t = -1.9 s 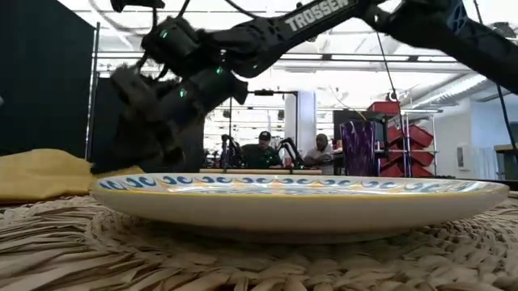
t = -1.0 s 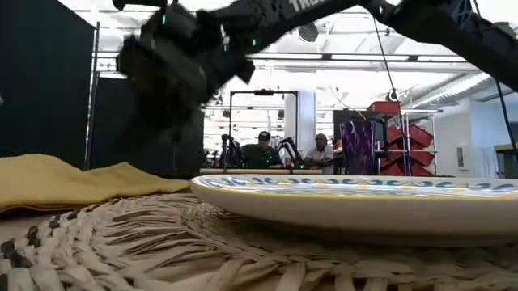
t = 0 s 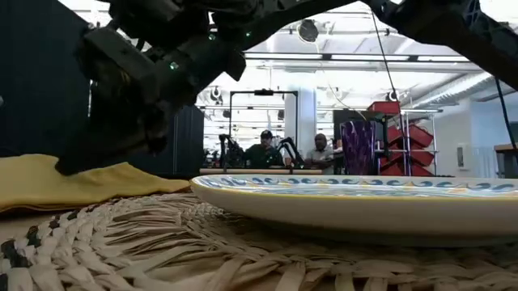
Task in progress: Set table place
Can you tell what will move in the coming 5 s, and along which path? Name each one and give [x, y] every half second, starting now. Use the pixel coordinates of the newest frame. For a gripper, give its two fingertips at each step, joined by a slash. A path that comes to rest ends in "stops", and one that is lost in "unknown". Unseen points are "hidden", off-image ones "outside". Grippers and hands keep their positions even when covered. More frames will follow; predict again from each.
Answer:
white plate with blue and yellow pattern: [368, 209] [373, 209] [382, 210] [387, 210] stops
round woven placemat: [261, 244] [264, 244] [275, 244] [282, 244] stops
yellow cloth napkin: [71, 184] [67, 189] [65, 194] stops
left gripper: outside outside outside outside outside [72, 59]/[85, 61] [55, 101]/[70, 103] [1, 137]/[18, 137] [0, 159]/[12, 159] [0, 172]/[15, 172] [1, 180]/[14, 180]
right gripper: [56, 167]/[62, 175] [77, 185]/[83, 188] [71, 168]/[78, 171] [129, 125]/[136, 128] [240, 67]/[246, 68] [324, 32]/[328, 34] [360, 32]/[363, 37] [372, 30]/[373, 36] [372, 26]/[372, 38] [367, 28]/[367, 41] [368, 32]/[367, 45]

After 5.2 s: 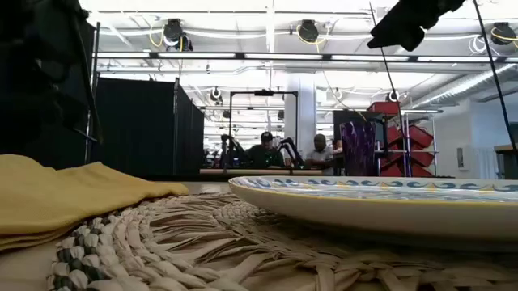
gold fork with green handle: hidden hidden [60, 128] [109, 37] [97, 91] [84, 145] [76, 189] [84, 190] stops
left gripper: [2, 183]/[12, 183] [4, 178]/[12, 178] [50, 129]/[61, 130] [85, 55]/[95, 55] [81, 105]/[93, 105] [76, 154]/[91, 154] [73, 194]/[91, 194] [77, 191]/[98, 191] [85, 172]/[106, 171] [100, 107]/[114, 106] outside
right gripper: [370, 33]/[368, 46] [376, 34]/[372, 47] [374, 32]/[370, 44] [408, 47]/[402, 69] [425, 41]/[422, 56] [441, 35]/[442, 43] [455, 30]/[457, 33] stops

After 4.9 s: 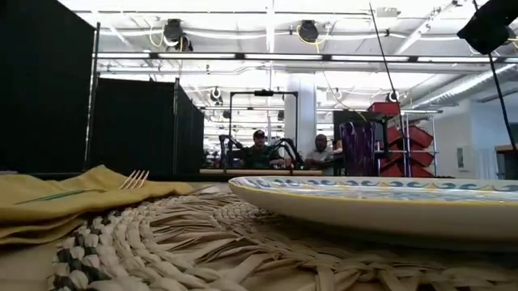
gold spoon with green handle: hidden hidden hidden hidden hidden [63, 72] [169, 31] [290, 18] [345, 30] [349, 33] [305, 47]
left gripper: outside outside outside outside outside [2, 71]/[11, 71] outside [327, 10]/[329, 4] [348, 10]/[350, 5] [351, 16]/[354, 11] [302, 43]/[306, 39]
right gripper: [456, 33]/[459, 36] [456, 33]/[459, 36] [466, 18]/[456, 33] [470, 7]/[454, 30] [466, 5]/[450, 29] [464, 7]/[448, 30] [459, 9]/[444, 32] [422, 4]/[406, 27] [378, 4]/[364, 26] [362, 9]/[353, 30] [346, 48]/[346, 63]

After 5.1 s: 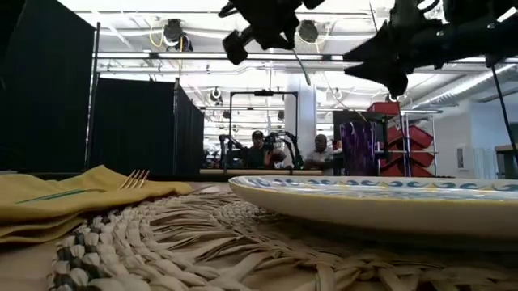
gold spoon with green handle: [294, 50] [324, 48] [346, 51] [355, 53] [358, 53] [359, 53] [360, 71] [362, 88] [438, 50] [479, 61] [494, 83]
left gripper: [290, 49]/[295, 46] [320, 45]/[324, 41] [342, 48]/[345, 44] [350, 51]/[353, 47] [349, 51]/[352, 47] [357, 51]/[362, 44] [325, 52]/[334, 44] [292, 54]/[306, 44] [243, 65]/[256, 61] [208, 58]/[217, 58] [188, 48]/[193, 45]
right gripper: [343, 57]/[344, 71] [337, 62]/[340, 74] [335, 60]/[335, 72] [332, 58]/[332, 70] [333, 64]/[333, 68] [333, 65]/[335, 70] [335, 65]/[337, 69] [337, 65]/[338, 69] [396, 47]/[401, 53] [473, 76]/[480, 80] [513, 103]/[516, 105]

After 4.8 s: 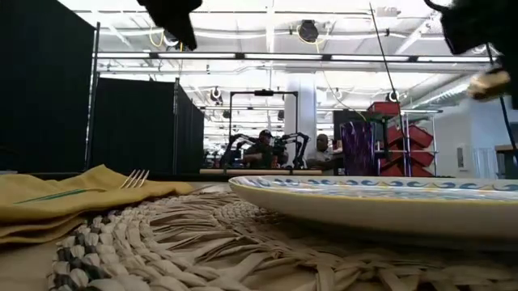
left gripper: [191, 50]/[196, 48] [182, 45]/[188, 42] [177, 43]/[182, 40] [176, 44]/[181, 41] [175, 43]/[180, 40] [174, 42]/[180, 39] stops

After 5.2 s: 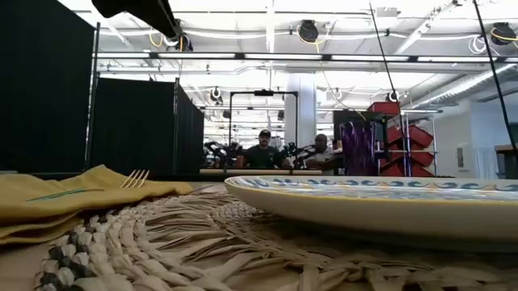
gold table knife: hidden hidden hidden hidden hidden hidden hidden hidden [471, 131] [503, 152] [483, 163]
left gripper: [172, 39]/[177, 36] [172, 39]/[177, 36] [172, 39]/[177, 36] [172, 39]/[177, 36] [172, 39]/[177, 36] [172, 38]/[177, 35] [170, 37]/[175, 33] [169, 36]/[175, 33] [165, 37]/[171, 33] [161, 23]/[167, 20] [159, 20]/[164, 17]
right gripper: outside outside outside outside outside [493, 170]/[516, 168] [499, 187]/[515, 187] [490, 184]/[501, 184] [458, 132]/[469, 130] outside outside

